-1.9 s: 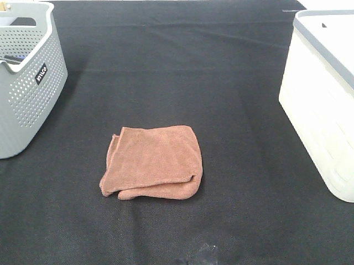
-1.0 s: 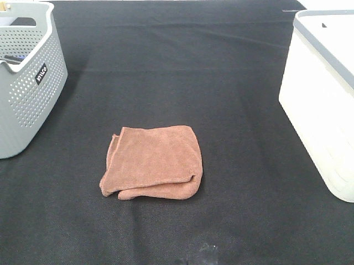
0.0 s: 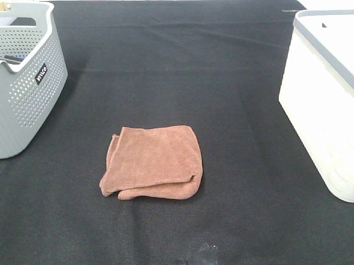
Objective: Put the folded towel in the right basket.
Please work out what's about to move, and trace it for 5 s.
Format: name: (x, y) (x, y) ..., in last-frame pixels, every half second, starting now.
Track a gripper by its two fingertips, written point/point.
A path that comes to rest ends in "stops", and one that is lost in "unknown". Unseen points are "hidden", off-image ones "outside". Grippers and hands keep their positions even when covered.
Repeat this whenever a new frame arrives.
folded brown towel: (153, 162) (153, 162) (153, 162) (153, 162) (153, 162) (153, 162) (153, 162) (153, 162) (153, 162) (151, 163) (148, 139)
black robot gripper: outside outside outside outside outside outside (150, 132)/(206, 139) (174, 151)/(221, 160) (164, 158)/(208, 171) (152, 150)/(189, 158) (147, 139)/(161, 140)

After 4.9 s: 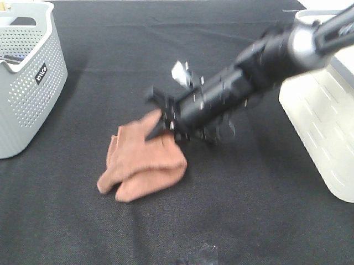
folded brown towel: (144, 157) (179, 21) hidden hidden hidden hidden hidden hidden hidden hidden hidden

